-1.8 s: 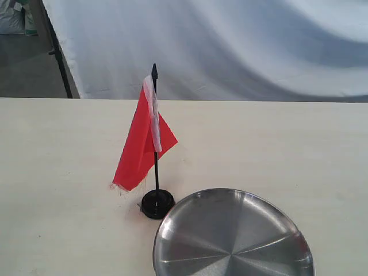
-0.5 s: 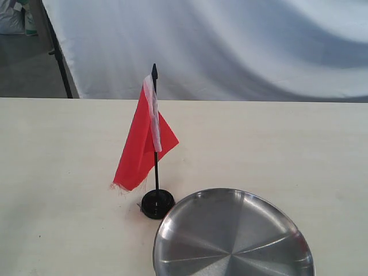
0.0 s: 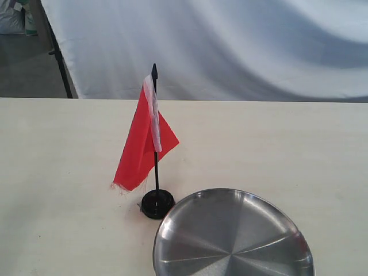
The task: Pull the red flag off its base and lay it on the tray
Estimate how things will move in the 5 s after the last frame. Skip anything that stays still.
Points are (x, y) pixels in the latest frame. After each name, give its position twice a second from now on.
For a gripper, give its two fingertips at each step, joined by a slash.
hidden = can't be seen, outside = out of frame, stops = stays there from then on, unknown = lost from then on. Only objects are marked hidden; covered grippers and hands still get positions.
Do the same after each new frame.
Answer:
red flag on black pole: (147, 138) (147, 138) (147, 138) (147, 138) (151, 135) (155, 132) (159, 133) (162, 134) (165, 121) (171, 112) (184, 131)
robot's left gripper: outside outside outside (124, 159)/(124, 159) (166, 186)/(172, 191) (153, 189)/(174, 206) (144, 182)/(166, 198) (158, 190)/(170, 200) (163, 178)/(165, 180) (168, 166)/(170, 167) (221, 201)/(224, 203)

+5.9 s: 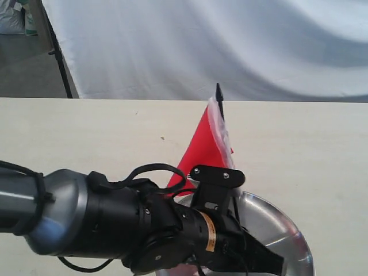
red flag on black pole: (208, 164) (237, 195) (266, 225) (223, 179) (223, 175) (229, 195) (232, 197) (230, 218) (228, 240) stops
robot's left gripper: (250, 252)/(252, 253) outside outside (212, 273)/(215, 274) (264, 273)/(267, 274) outside outside outside outside (212, 202)/(212, 202) (90, 99)/(90, 99)

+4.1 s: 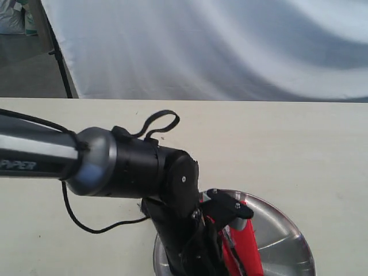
robot's left gripper: outside (197, 174)/(197, 174) (56, 101)/(56, 101) (43, 235)/(43, 235) (78, 272)/(78, 272) (76, 274)/(76, 274) outside outside outside outside outside

